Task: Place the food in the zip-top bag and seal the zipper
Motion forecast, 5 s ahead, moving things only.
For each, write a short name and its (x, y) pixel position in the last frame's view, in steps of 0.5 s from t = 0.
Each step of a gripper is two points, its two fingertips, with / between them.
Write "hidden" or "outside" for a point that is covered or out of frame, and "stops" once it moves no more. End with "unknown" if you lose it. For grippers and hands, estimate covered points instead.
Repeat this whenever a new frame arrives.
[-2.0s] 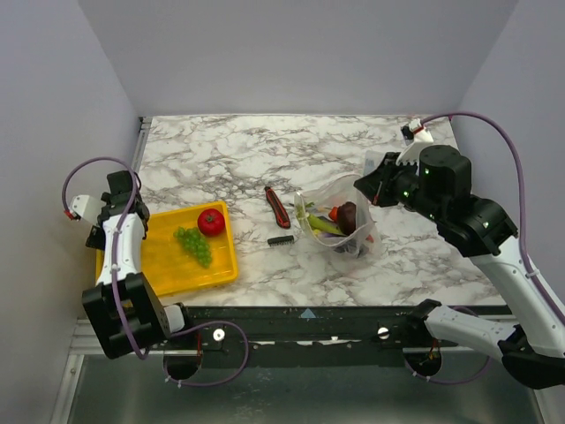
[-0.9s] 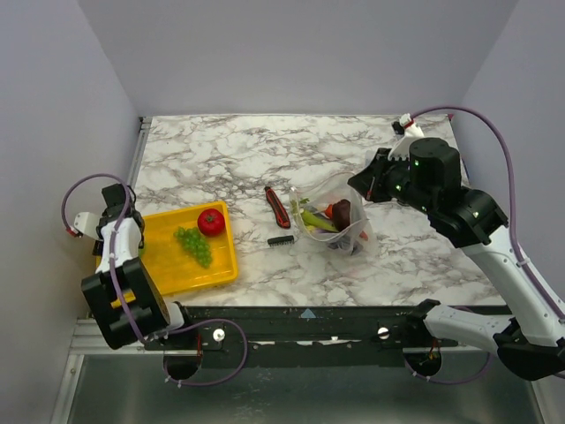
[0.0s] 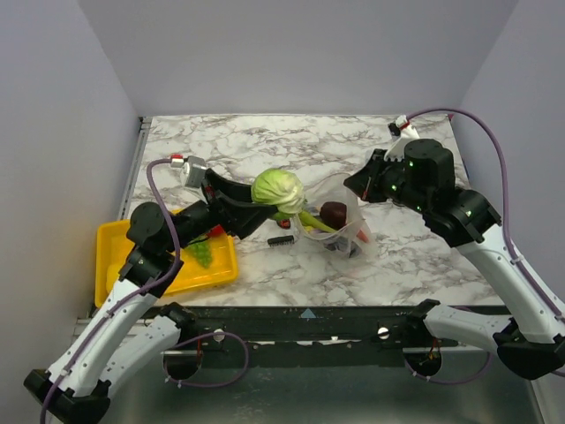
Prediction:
green cabbage: (277, 193) (322, 205) (335, 219) (342, 217) (345, 218) (346, 219) (345, 218) (342, 225) (331, 235) (319, 232) (314, 231)
clear zip-top bag with vegetables: (334, 218) (336, 219) (340, 218) (341, 217) (340, 219) (339, 219) (338, 219) (332, 223) (321, 236) (303, 237) (303, 235)
robot's left gripper: (266, 188)/(276, 203) (311, 197)/(321, 215) (310, 186)/(330, 211) (263, 194)/(280, 225) (284, 191)/(289, 216) (301, 190)/(298, 220) (301, 199)/(302, 208) (299, 214)/(299, 214) (301, 210)/(302, 211) (290, 204)/(291, 204) (286, 210)/(286, 211)
robot's right gripper: (346, 181)/(346, 181) (347, 181)/(347, 181) (347, 181)/(347, 181) (349, 181)/(349, 181) (352, 183)/(352, 183) (352, 182)/(352, 182) (352, 182)/(352, 182) (352, 181)/(363, 179) (313, 202)/(325, 187) (296, 216)/(306, 196) (279, 201)/(286, 180)

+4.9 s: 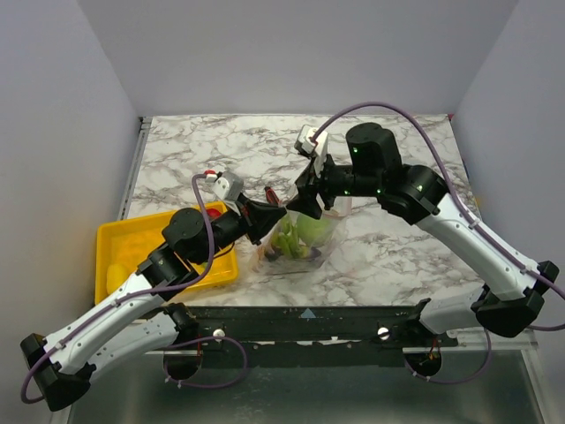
green cabbage: (313, 229) (318, 236) (318, 239) (316, 237) (316, 239) (316, 241) (314, 242) (312, 244) (302, 254) (297, 252) (298, 246)
clear zip-top bag with vegetables: (300, 235) (309, 235) (309, 238) (304, 239) (306, 241) (307, 242) (303, 244) (298, 247) (285, 255) (278, 251) (286, 246)
robot's left gripper: (286, 209)/(286, 209) (286, 216)/(286, 216) (285, 218)/(285, 218) (284, 219)/(285, 219) (277, 209)/(285, 233) (275, 210)/(283, 235) (284, 213)/(287, 223) (285, 220)/(286, 221) (275, 223)/(275, 224) (275, 216)/(275, 217) (276, 216)/(276, 216)
robot's right gripper: (286, 206)/(293, 185) (278, 212)/(280, 195) (286, 227)/(288, 210) (292, 217)/(292, 213) (293, 225)/(293, 225) (290, 225)/(290, 225) (289, 226)/(289, 226) (301, 227)/(307, 208) (298, 243)/(300, 220) (295, 239)/(296, 216) (285, 232)/(287, 210)

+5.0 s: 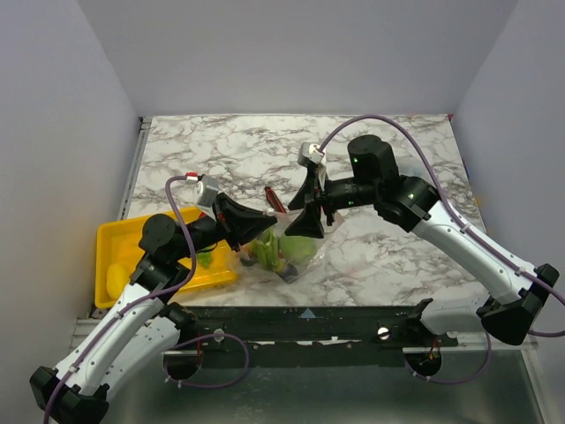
green cabbage: (298, 246) (300, 242) (300, 248) (301, 257) (299, 259) (300, 258) (300, 258) (299, 255) (297, 252) (301, 245) (306, 241)
clear zip-top bag with vegetables: (286, 246) (282, 244) (286, 249) (286, 257) (285, 258) (286, 257) (286, 257) (284, 254) (280, 252) (284, 247) (288, 242)
robot's left gripper: (276, 216)/(276, 216) (273, 210)/(276, 214) (268, 215)/(275, 236) (279, 225)/(279, 226) (279, 228)/(279, 228) (281, 226)/(281, 227) (279, 225)/(280, 230) (277, 224)/(277, 224) (268, 215)/(268, 215) (268, 211)/(268, 211) (269, 204)/(269, 204)
robot's right gripper: (285, 232)/(287, 210) (281, 220)/(281, 220) (279, 230)/(279, 230) (278, 235)/(279, 224) (272, 225)/(272, 211) (267, 221)/(267, 217) (266, 219)/(266, 219) (268, 217)/(268, 217) (279, 215)/(279, 215) (303, 216)/(303, 216) (318, 212)/(318, 212)

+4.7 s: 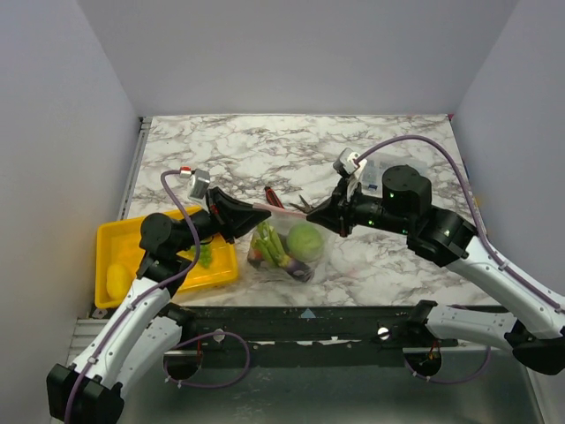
green cabbage: (305, 242) (306, 240) (308, 238) (307, 243) (306, 248) (310, 253) (309, 256) (307, 260) (304, 262) (310, 262) (312, 261)
clear zip-top bag with vegetables: (287, 245) (289, 240) (291, 236) (291, 240) (293, 247) (296, 257) (296, 261) stops
robot's left gripper: (269, 208)/(269, 209) (268, 201)/(269, 204) (241, 183)/(259, 214) (279, 186)/(289, 224) (296, 194)/(298, 229) (291, 234)/(291, 235) (286, 240)/(286, 241) (286, 238)/(286, 239) (295, 226)/(295, 255) (306, 225)/(306, 247) (307, 234)/(307, 236)
robot's right gripper: (310, 212)/(310, 212) (320, 214)/(320, 214) (311, 214)/(311, 214) (307, 220)/(307, 220) (303, 228)/(303, 228) (304, 233)/(305, 226) (306, 246)/(312, 218) (309, 247)/(310, 236) (307, 242)/(307, 242) (308, 241)/(308, 241) (308, 238)/(308, 238)

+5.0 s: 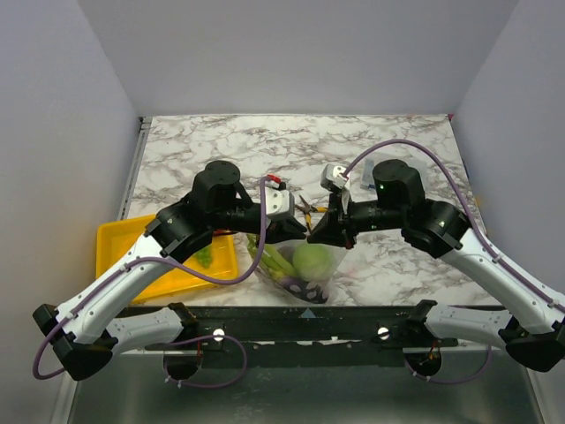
green cabbage: (312, 261) (319, 254) (326, 246) (333, 248) (342, 251) (342, 254) (342, 255) (336, 254) (329, 251) (324, 242) (319, 233)
clear zip-top bag with vegetables: (298, 263) (304, 258) (309, 253) (317, 247) (324, 246) (323, 249) (323, 250) (322, 252) (320, 251) (312, 249) (305, 246)
robot's left gripper: (307, 233)/(307, 236) (283, 226)/(283, 229) (267, 230)/(268, 232) (263, 226)/(265, 233) (249, 210)/(265, 233) (265, 207)/(276, 234) (279, 208)/(284, 230) (284, 219)/(284, 220) (278, 221)/(278, 221) (274, 212)/(274, 212) (272, 215)/(272, 215)
robot's right gripper: (308, 237)/(308, 237) (317, 227)/(317, 227) (323, 225)/(323, 225) (328, 223)/(328, 223) (337, 226)/(337, 226) (337, 229)/(337, 229) (335, 231)/(335, 231) (334, 231)/(334, 231) (308, 224)/(314, 211) (267, 228)/(274, 211) (261, 216)/(267, 201)

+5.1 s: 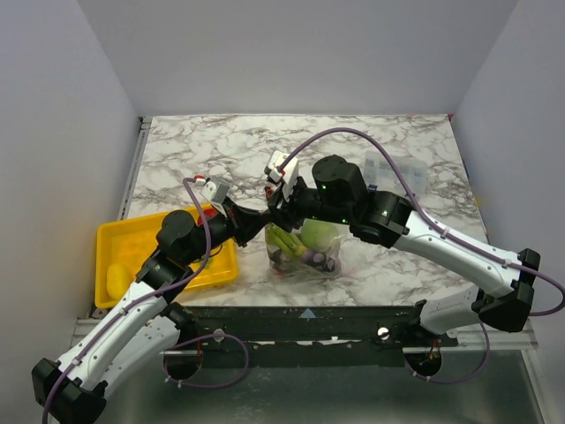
green cabbage: (319, 233) (317, 233) (316, 236) (317, 239) (316, 243) (312, 249) (309, 249) stops
clear zip-top bag with vegetables: (305, 246) (303, 246) (302, 248) (303, 249) (301, 251) (298, 253) (295, 253) (294, 253) stops
robot's left gripper: (271, 215)/(272, 215) (270, 218)/(270, 218) (269, 223)/(269, 223) (271, 224)/(275, 231) (272, 228)/(272, 229) (270, 228)/(273, 238) (267, 223)/(271, 236) (270, 226)/(270, 226) (268, 228)/(269, 228) (267, 229)/(268, 230) (246, 203)/(261, 227)
robot's right gripper: (260, 216)/(266, 202) (260, 218)/(263, 207) (259, 217)/(259, 217) (257, 220)/(257, 220) (264, 220)/(264, 220) (270, 221)/(270, 221) (262, 222)/(262, 222) (261, 223)/(261, 223) (267, 223)/(267, 223) (277, 226)/(277, 226) (276, 224)/(276, 224)

